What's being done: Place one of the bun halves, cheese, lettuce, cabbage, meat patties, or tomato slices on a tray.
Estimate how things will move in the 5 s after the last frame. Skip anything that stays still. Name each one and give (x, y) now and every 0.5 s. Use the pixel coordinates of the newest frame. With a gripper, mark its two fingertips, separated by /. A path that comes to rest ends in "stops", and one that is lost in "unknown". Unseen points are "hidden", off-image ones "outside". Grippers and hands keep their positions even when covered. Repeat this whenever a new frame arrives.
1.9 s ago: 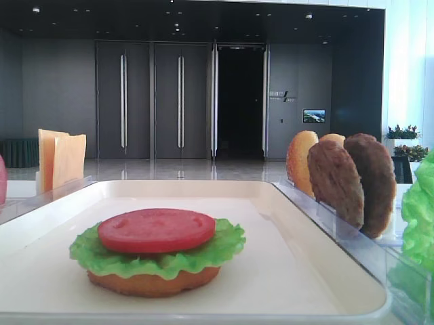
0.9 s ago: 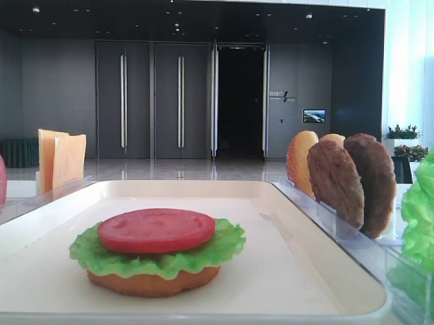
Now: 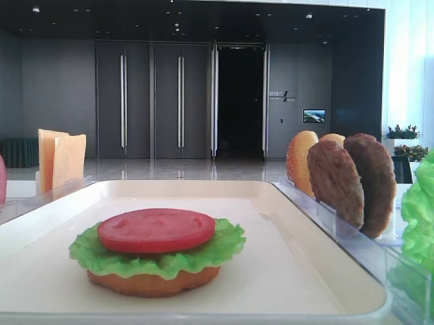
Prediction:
robot's right gripper: outside outside outside outside (371, 27)/outside (294, 57)/(357, 65) (281, 104)/(339, 104) (297, 113)/(353, 113) (292, 136)/(347, 135) (292, 148)/(344, 145) (288, 149)/(342, 146)

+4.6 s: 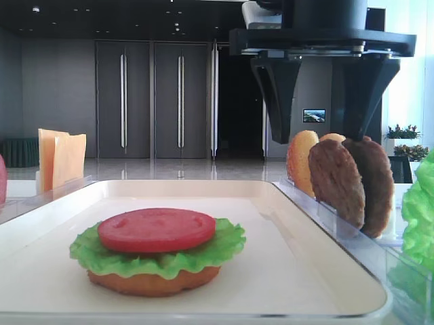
brown meat patty: (338, 186) (338, 186) (337, 186) (336, 186) (335, 186) (334, 187) (332, 188) (333, 188) (338, 182) (350, 155) (362, 128)
robot's right gripper: (290, 149)/(343, 145) (289, 149)/(343, 146) (277, 135)/(330, 133) (273, 136)/(329, 135) (270, 147)/(326, 146) (282, 160)/(328, 155) (292, 159)/(335, 153) (296, 172)/(331, 166) (318, 167)/(328, 165) (288, 95)/(298, 94) (276, 56)/(287, 56)

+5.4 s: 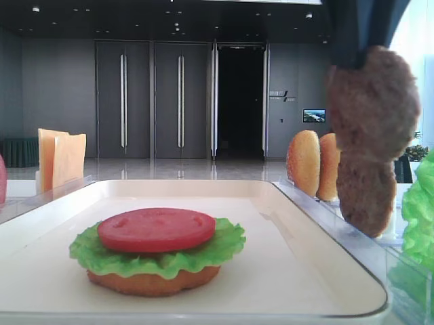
brown meat patty: (373, 104) (325, 71) (277, 38) (229, 41) (183, 76) (138, 126) (114, 130) (112, 156) (121, 172) (131, 170) (132, 177)
robot's right gripper: (355, 66)/(367, 66) outside outside outside (205, 56)/(219, 66) (148, 99)/(161, 110) (128, 85)/(141, 97) (129, 115)/(142, 127) (138, 133)/(150, 145) (148, 133)/(159, 144) (149, 149)/(160, 161)

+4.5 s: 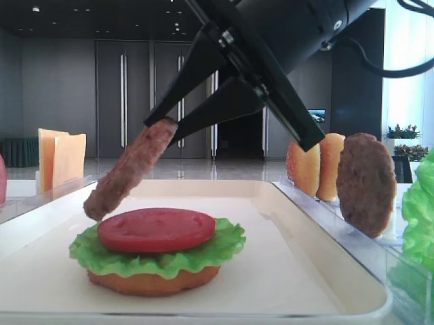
brown meat patty: (131, 169) (132, 176) (133, 183) (133, 188) (146, 201) (152, 214) (154, 221) stops
robot's right gripper: (147, 133)/(158, 144) (149, 149)/(159, 161) (153, 150)/(164, 161) (152, 150)/(168, 167) (131, 128)/(187, 187) (151, 139)/(217, 191) (200, 77)/(259, 110) (275, 30)/(322, 33) (353, 41)/(402, 39) outside outside

